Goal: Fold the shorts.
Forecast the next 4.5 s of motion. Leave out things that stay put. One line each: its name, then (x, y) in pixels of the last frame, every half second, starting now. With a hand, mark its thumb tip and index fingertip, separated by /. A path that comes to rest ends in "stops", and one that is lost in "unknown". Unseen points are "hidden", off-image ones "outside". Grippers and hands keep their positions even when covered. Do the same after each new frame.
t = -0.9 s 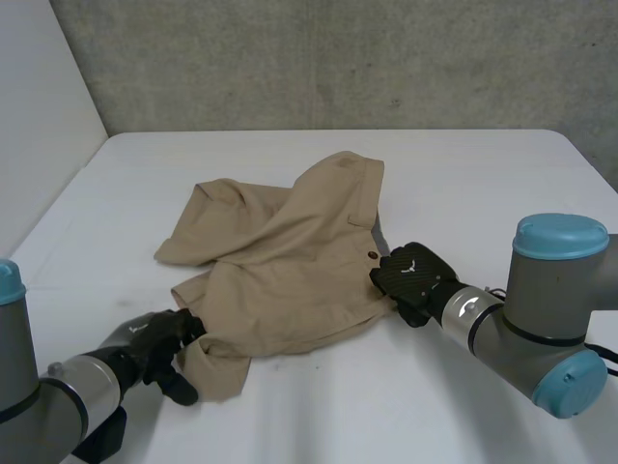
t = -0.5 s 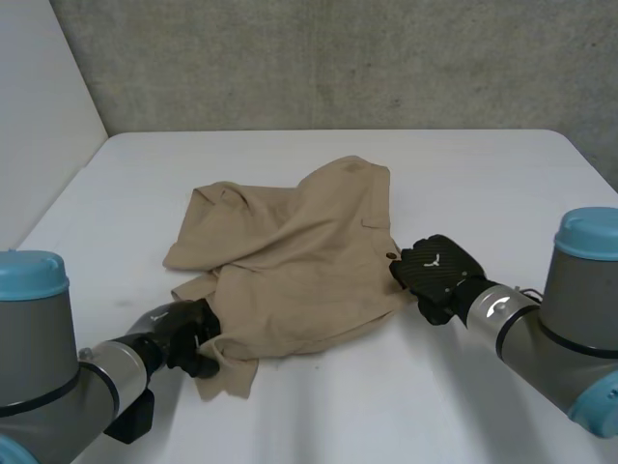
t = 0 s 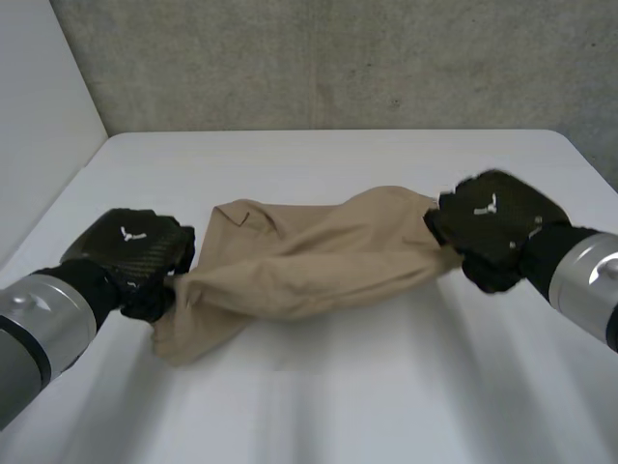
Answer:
khaki shorts: (302, 265) (309, 199) (316, 209) (322, 268) (332, 293) (338, 276) (356, 273) (386, 279) (374, 292) (358, 300)
left robot hand: (170, 298)/(182, 272) (199, 135)/(210, 111) (210, 217)/(222, 186) (204, 335)/(222, 306) (235, 290)/(252, 267) (265, 192)/(279, 157) (257, 207)/(271, 149) (238, 266)/(253, 184) (227, 285)/(241, 192) (286, 275)/(304, 184)
right robot hand: (458, 259)/(437, 238) (435, 127)/(420, 105) (422, 205)/(407, 181) (432, 318)/(414, 298) (452, 308)/(436, 287) (468, 219)/(456, 179) (496, 211)/(483, 167) (533, 248)/(518, 217) (392, 293)/(374, 274) (359, 289)/(333, 237)

